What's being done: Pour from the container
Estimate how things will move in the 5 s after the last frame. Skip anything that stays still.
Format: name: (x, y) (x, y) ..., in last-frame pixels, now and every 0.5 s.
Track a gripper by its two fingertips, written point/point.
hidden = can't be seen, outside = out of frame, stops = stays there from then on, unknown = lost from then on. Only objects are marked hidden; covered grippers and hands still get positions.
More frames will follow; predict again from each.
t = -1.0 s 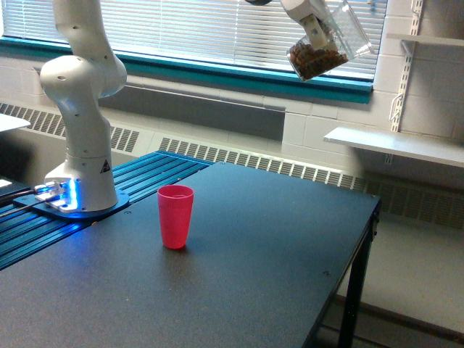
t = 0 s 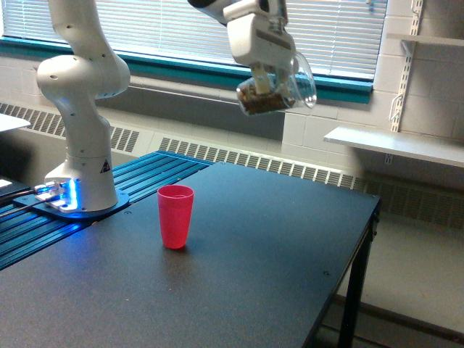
clear plastic container: (277, 87) (249, 88) (221, 88) (205, 92) (192, 96) (184, 102) (179, 110) (174, 119) (173, 124) (172, 128) (167, 129)
brown almonds: (263, 101) (235, 99) (207, 97) (192, 98) (181, 99) (174, 105) (171, 113) (173, 125) (185, 157) (206, 214) (217, 239)
gripper: (273, 96)/(275, 97) (240, 93)/(243, 93) (217, 94)/(220, 94) (199, 96)/(201, 96) (187, 98)/(190, 99) (179, 102)/(182, 102) (174, 111)/(177, 111) (169, 119)/(172, 120) (168, 124)/(171, 124) (167, 128)/(170, 128) (163, 128)/(166, 128)

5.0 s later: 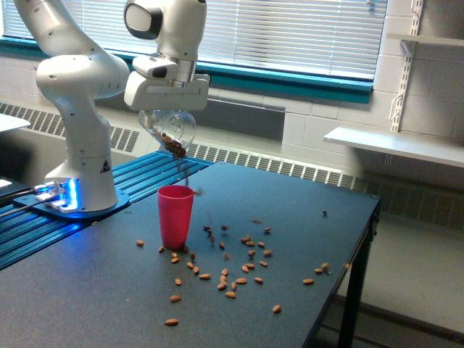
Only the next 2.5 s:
clear plastic container: (167, 129) (163, 128) (159, 128) (158, 128) (157, 129) (156, 131)
brown almonds: (217, 239) (231, 261) stops
gripper: (163, 128)/(166, 128) (159, 125)/(162, 125) (154, 124)/(157, 125) (153, 124)/(156, 124) (152, 124)/(155, 124) (151, 128)/(154, 128)

